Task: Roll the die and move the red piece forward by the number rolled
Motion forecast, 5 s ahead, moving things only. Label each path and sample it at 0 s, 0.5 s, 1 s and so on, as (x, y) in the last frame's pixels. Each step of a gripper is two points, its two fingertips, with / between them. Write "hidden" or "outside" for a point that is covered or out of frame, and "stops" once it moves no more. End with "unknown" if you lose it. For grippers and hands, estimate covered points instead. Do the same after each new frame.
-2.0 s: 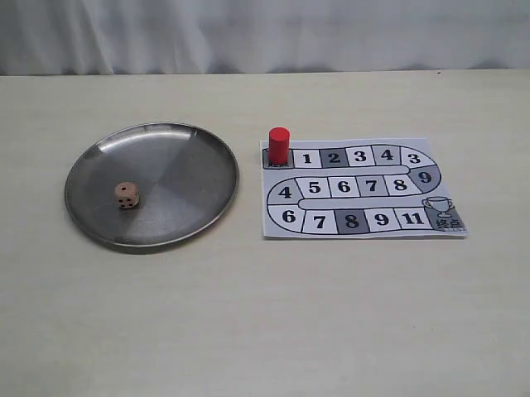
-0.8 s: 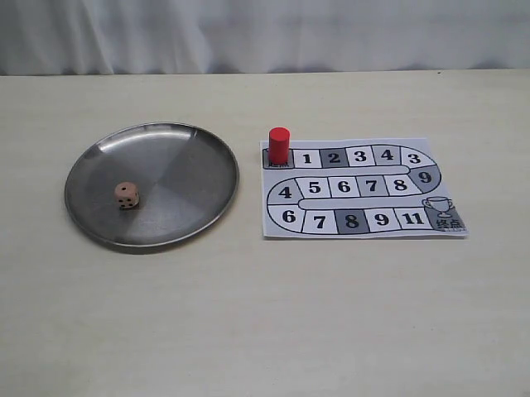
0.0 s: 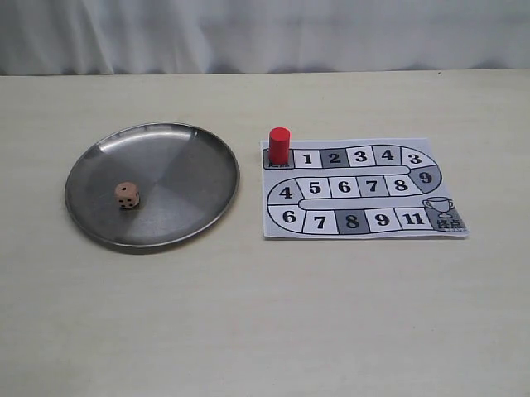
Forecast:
wooden die: (127, 195) (127, 195) (127, 195) (127, 195) hidden hidden hidden (363, 178) (371, 182) (371, 182) hidden
robot's right gripper: outside outside (350, 190)/(353, 189) (141, 180)/(156, 173) (112, 205)/(133, 189) (254, 82)/(279, 67) (344, 171)/(369, 163) (330, 163)/(373, 150) (348, 134)/(366, 128) (381, 137)/(384, 136) (380, 197)/(383, 195)

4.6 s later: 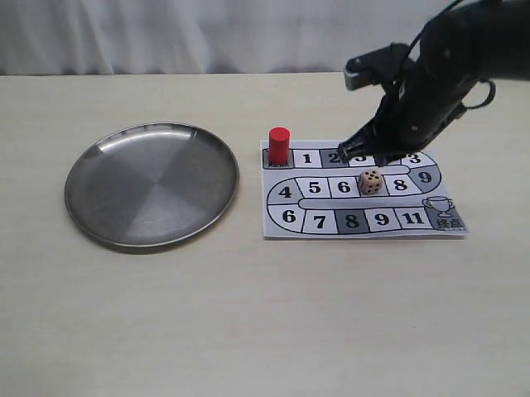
red cylinder game piece: (279, 146) (279, 146) (279, 146) (279, 146) (279, 146) (280, 146) (286, 147) (299, 147) (312, 146) (344, 76) (342, 133)
robot's right gripper: (379, 159)/(382, 158) (380, 197)/(382, 196) (380, 198)/(382, 197) (347, 154)/(353, 153) (258, 142)/(299, 127) (266, 147)/(287, 139) (278, 117)/(300, 106) (306, 91)/(330, 83) (302, 149)/(324, 142) (332, 68)/(357, 63) (330, 128)/(352, 122)

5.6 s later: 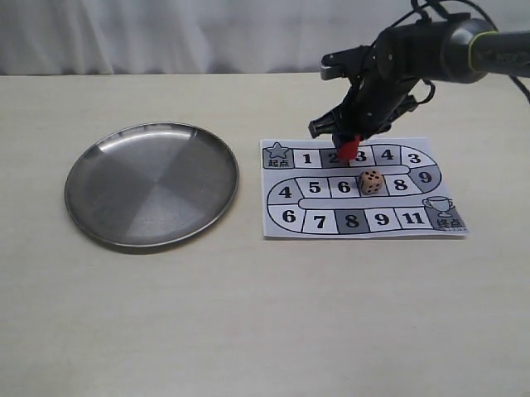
red cylinder game piece: (350, 142) (364, 138) (372, 141) (386, 128) (399, 117) (400, 120) (424, 84) (422, 155) (418, 150) (415, 147) (412, 145)
robot's right gripper: (335, 144)/(357, 138) (357, 75)/(383, 67) (356, 155)/(378, 148) (371, 98)/(397, 90) (379, 153)/(403, 149) (377, 144)/(401, 141) (413, 76)/(442, 71) (406, 159)/(431, 155) (402, 154)/(427, 150) (401, 150)/(425, 146) (397, 144)/(422, 141)

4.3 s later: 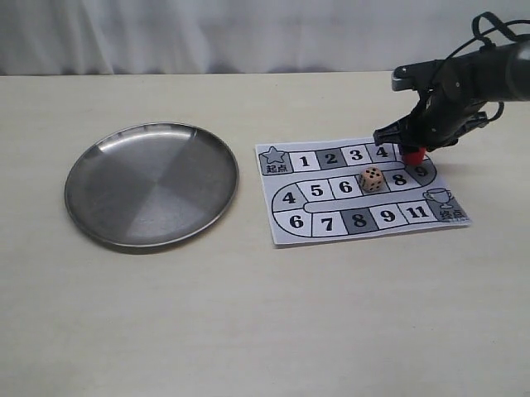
robot's right gripper: (401, 152)/(425, 147) (399, 146)/(423, 143) (395, 144)/(423, 139) (412, 75)/(450, 71) outside outside outside stops

